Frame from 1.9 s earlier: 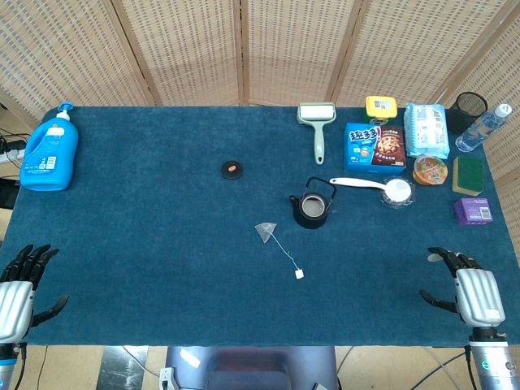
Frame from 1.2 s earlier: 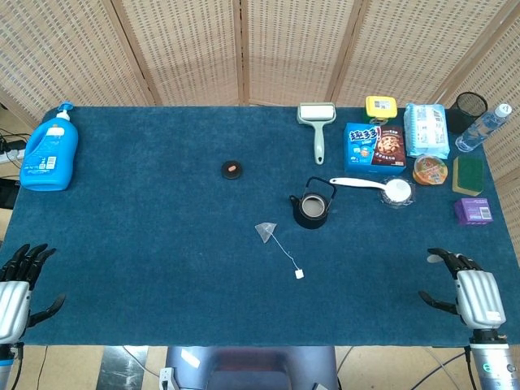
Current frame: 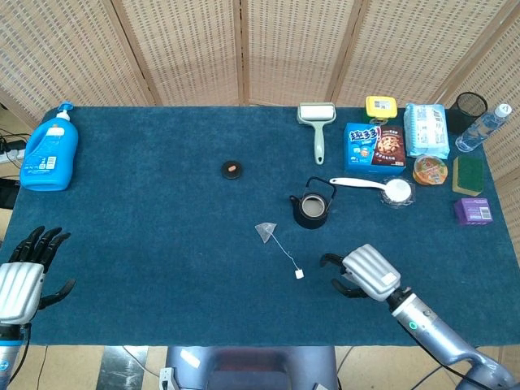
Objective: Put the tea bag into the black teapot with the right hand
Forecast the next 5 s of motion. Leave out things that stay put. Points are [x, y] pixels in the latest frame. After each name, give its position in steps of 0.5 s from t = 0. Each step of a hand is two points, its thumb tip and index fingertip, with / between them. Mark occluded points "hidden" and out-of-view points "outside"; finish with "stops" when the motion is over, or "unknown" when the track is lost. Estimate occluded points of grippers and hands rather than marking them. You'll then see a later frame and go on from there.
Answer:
left robot hand: [74, 280]/[70, 235] [80, 272]/[78, 226] [80, 270]/[78, 224] [80, 267]/[78, 222] [80, 266]/[78, 220] [81, 266]/[79, 220] [80, 266]/[79, 220] [79, 266]/[77, 220] [76, 266]/[75, 221] stops
right robot hand: [332, 281]/[322, 263] [310, 277]/[299, 262] [302, 282]/[293, 265] [298, 281]/[290, 265] [297, 278]/[291, 264] [299, 277]/[294, 265] [299, 276]/[295, 266] [298, 275]/[295, 266] [297, 275]/[295, 266] stops

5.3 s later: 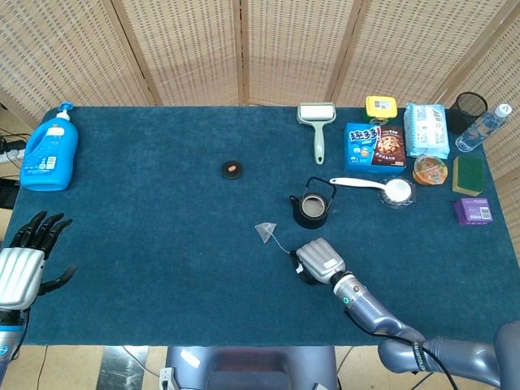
tea bag with string and tag: [267, 234] [267, 234] [275, 238] [286, 241] [287, 225] [294, 208] [301, 206] [307, 205] [313, 202] [318, 198] [313, 205]
left robot hand: [75, 266]/[71, 221] [75, 266]/[71, 221] [76, 270]/[73, 224] [76, 274]/[72, 228] stops
right robot hand: [297, 271]/[296, 264] [298, 268]/[296, 262] [299, 257]/[296, 251] [301, 241]/[298, 234] [302, 219]/[300, 212] [308, 197]/[306, 190] [314, 189]/[312, 182] [320, 185]/[320, 177] [329, 180]/[329, 173] [333, 185]/[332, 177] [329, 196]/[327, 189]

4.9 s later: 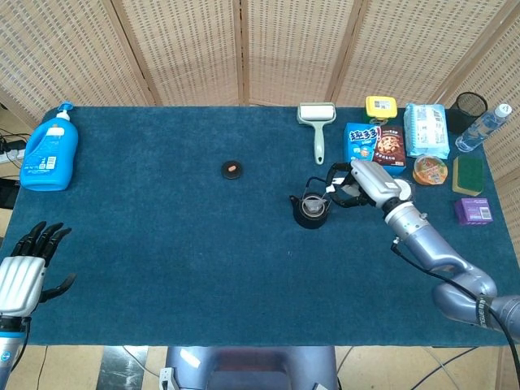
left robot hand: [75, 275]/[71, 229] [73, 276]/[69, 232] [68, 268]/[64, 223] [69, 266]/[65, 221] [67, 269]/[64, 223] [67, 269]/[63, 223] [65, 268]/[61, 223] [63, 269]/[58, 223] [62, 271]/[56, 226] [60, 277]/[52, 231] [63, 284]/[55, 239]
right robot hand: [330, 192]/[328, 185] [324, 213]/[322, 206] [326, 251]/[323, 245] [328, 261]/[313, 232] [326, 248]/[312, 220] [327, 237]/[310, 211] [326, 234]/[311, 209] [324, 229]/[310, 204] [329, 228]/[315, 199] [353, 228]/[343, 193] [398, 240]/[396, 202]

